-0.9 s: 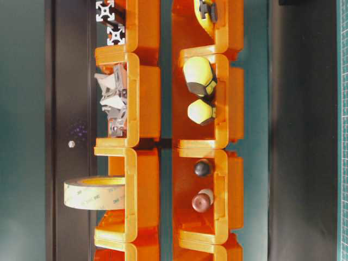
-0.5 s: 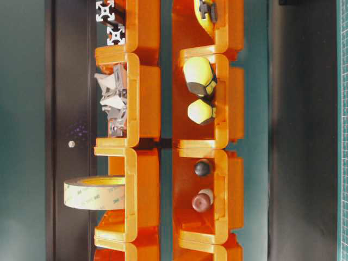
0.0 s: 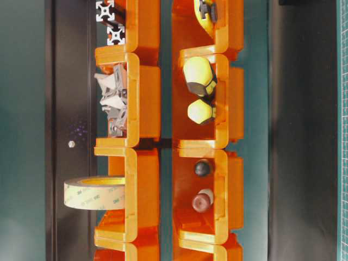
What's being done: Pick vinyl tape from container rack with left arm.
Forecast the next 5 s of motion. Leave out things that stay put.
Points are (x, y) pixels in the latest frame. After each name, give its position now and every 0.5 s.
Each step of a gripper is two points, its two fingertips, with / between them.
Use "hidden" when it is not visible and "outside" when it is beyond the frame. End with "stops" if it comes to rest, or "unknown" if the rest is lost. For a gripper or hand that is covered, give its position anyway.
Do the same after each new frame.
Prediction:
red vinyl tape roll: (115, 259) (115, 259) (115, 259) (115, 259) (111, 259) (103, 258) (55, 258) hidden (50, 234) (232, 225) (286, 219)
black robot gripper: outside outside outside outside outside outside outside outside outside (260, 237)/(283, 253) (288, 230)/(311, 249)

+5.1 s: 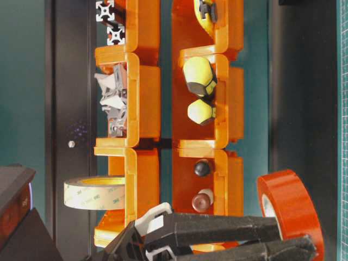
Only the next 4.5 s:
black robot gripper: (293, 229)/(315, 248) (282, 204)/(320, 256) (214, 222)/(240, 260) outside outside outside outside outside outside outside

